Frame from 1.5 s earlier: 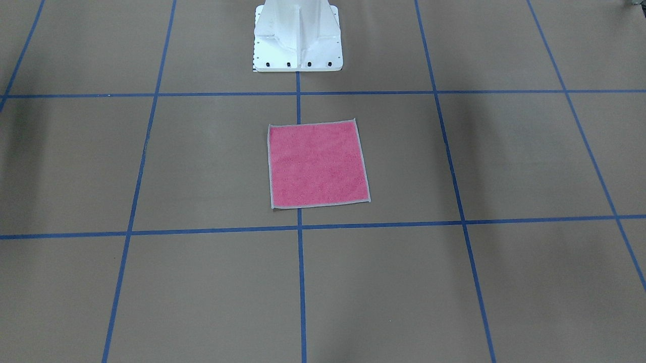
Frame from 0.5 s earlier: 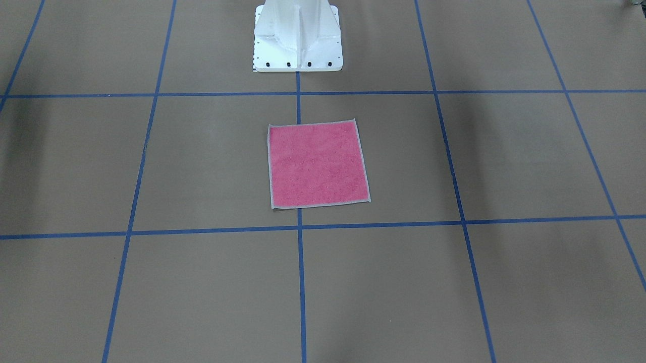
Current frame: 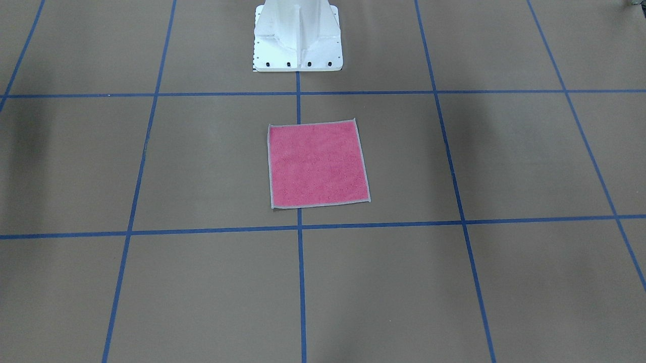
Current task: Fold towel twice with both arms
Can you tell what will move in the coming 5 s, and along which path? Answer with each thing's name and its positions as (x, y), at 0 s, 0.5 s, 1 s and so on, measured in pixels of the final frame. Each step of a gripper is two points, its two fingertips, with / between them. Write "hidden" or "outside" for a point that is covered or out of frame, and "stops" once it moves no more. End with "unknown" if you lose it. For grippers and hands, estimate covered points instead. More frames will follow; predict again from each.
robot's left gripper: outside (638, 192)/(594, 187) (512, 187)/(478, 188) (428, 162)/(404, 166) (379, 135)/(355, 137) (364, 124)/(340, 126) (361, 120)/(337, 122) (361, 124)/(340, 126) (354, 125)/(340, 127) (351, 123)/(338, 124) (348, 123)/(342, 124)
robot's right gripper: outside outside (89, 201)/(47, 204) (167, 176)/(136, 177) (233, 144)/(203, 147) (258, 126)/(228, 130) (267, 117)/(238, 121) stops

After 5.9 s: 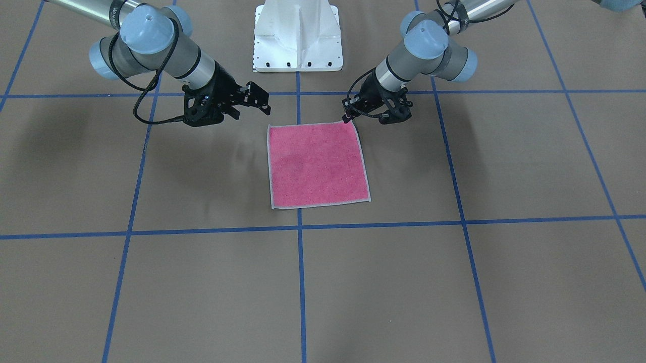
robot's left gripper: (344, 122)/(344, 122) (343, 122)/(343, 122) (344, 122)/(344, 122) (345, 122)/(345, 122) (345, 123)/(345, 123) (344, 122)/(344, 122) (344, 123)/(344, 123) (344, 123)/(344, 123) (345, 123)/(345, 123) (342, 122)/(342, 122) (334, 111)/(334, 111)
robot's right gripper: (269, 113)/(240, 118) (276, 117)/(247, 122) (282, 125)/(255, 128) (283, 129)/(259, 132) (283, 130)/(264, 133) (284, 130)/(265, 132) (283, 130)/(266, 132) (281, 133)/(266, 134) (278, 133)/(272, 134) (277, 130)/(277, 130) (277, 118)/(276, 118)

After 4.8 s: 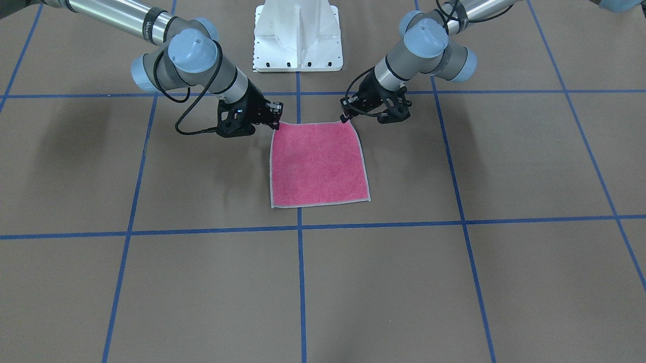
pink and grey towel: (317, 163) (317, 165) (316, 167) (316, 169) (316, 173) (317, 176) (316, 179) stops
robot's left gripper: (337, 117)/(337, 117) (334, 111)/(334, 111) (344, 130)/(344, 130) (344, 147)/(344, 147) (351, 158)/(351, 158) (352, 166)/(352, 166) (351, 171)/(351, 171) (354, 174)/(354, 174) (353, 174)/(353, 174) (360, 171)/(346, 175) (371, 173)/(347, 180)
robot's right gripper: (278, 121)/(278, 121) (275, 117)/(275, 118) (271, 135)/(271, 135) (279, 157)/(279, 157) (274, 178)/(273, 178) (276, 185)/(276, 185) (275, 190)/(275, 190) (272, 193)/(272, 193) (272, 195)/(271, 195) (279, 198)/(261, 197) (282, 197)/(251, 195)

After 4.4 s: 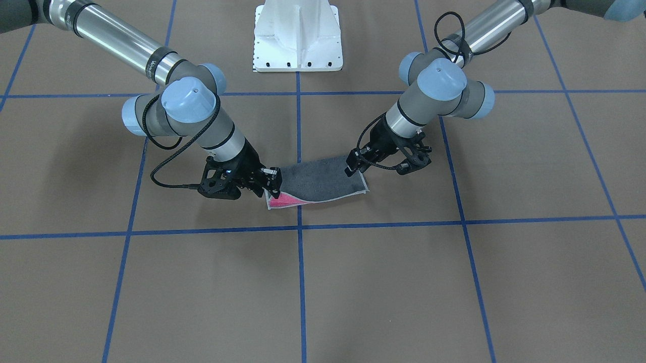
pink and grey towel: (316, 181) (316, 182) (316, 183) (316, 184) (316, 184) (312, 185) (301, 187) (294, 180) (291, 161) (289, 142) (301, 138)
robot's left gripper: (357, 172)/(348, 175) (369, 171)/(345, 177) (379, 180)/(355, 187) (382, 181)/(358, 189) (383, 182)/(359, 191) (384, 183)/(361, 191) (385, 184)/(361, 192) (385, 184)/(362, 193) (386, 185)/(363, 194) (388, 186)/(365, 195) (391, 188)/(368, 196)
robot's right gripper: (277, 197)/(265, 196) (282, 197)/(252, 195) (281, 194)/(251, 190) (282, 185)/(252, 180) (281, 180)/(256, 176) (272, 178)/(268, 178) (257, 182)/(257, 181) (239, 191)/(239, 191) (242, 154)/(241, 154) (274, 105)/(274, 105) (305, 104)/(304, 104)

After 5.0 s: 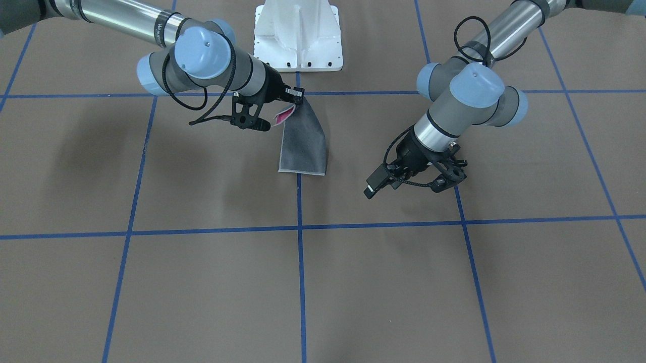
pink and grey towel: (302, 138) (307, 138) (312, 137) stops
robot's left gripper: (391, 188)/(368, 196) (392, 188)/(368, 196) (392, 188)/(369, 196) (393, 183)/(368, 189) (400, 160)/(376, 164) (384, 141)/(362, 147) (367, 114)/(345, 118) (356, 107)/(338, 110) (352, 106)/(336, 108) (350, 105)/(335, 107) (343, 106)/(338, 106)
robot's right gripper: (307, 105)/(306, 105) (323, 116)/(323, 116) (336, 117)/(324, 116) (339, 123)/(309, 121) (284, 159)/(253, 157) (236, 194)/(204, 193) (233, 200)/(200, 200) stops

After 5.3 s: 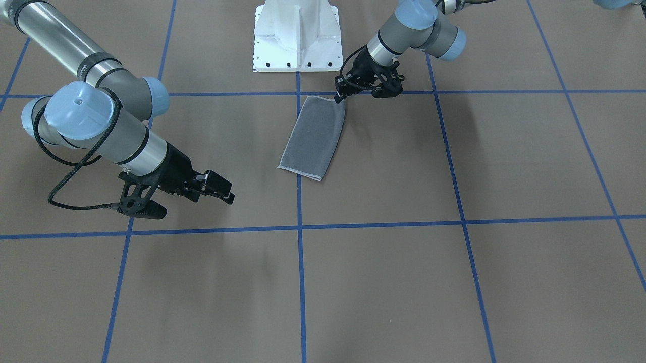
pink and grey towel: (315, 137) (313, 140) (311, 144) (310, 147) (310, 150) (309, 152) (308, 159) (307, 166) (306, 170) (305, 173) (305, 176)
robot's left gripper: (336, 102)/(336, 102) (319, 91)/(319, 91) (310, 111)/(310, 111) (321, 145)/(320, 145) (312, 146)/(312, 146) (315, 154)/(314, 154) (307, 162)/(306, 162) (300, 163)/(300, 163) (301, 170)/(301, 170) (297, 183)/(297, 183) (301, 195)/(301, 195)

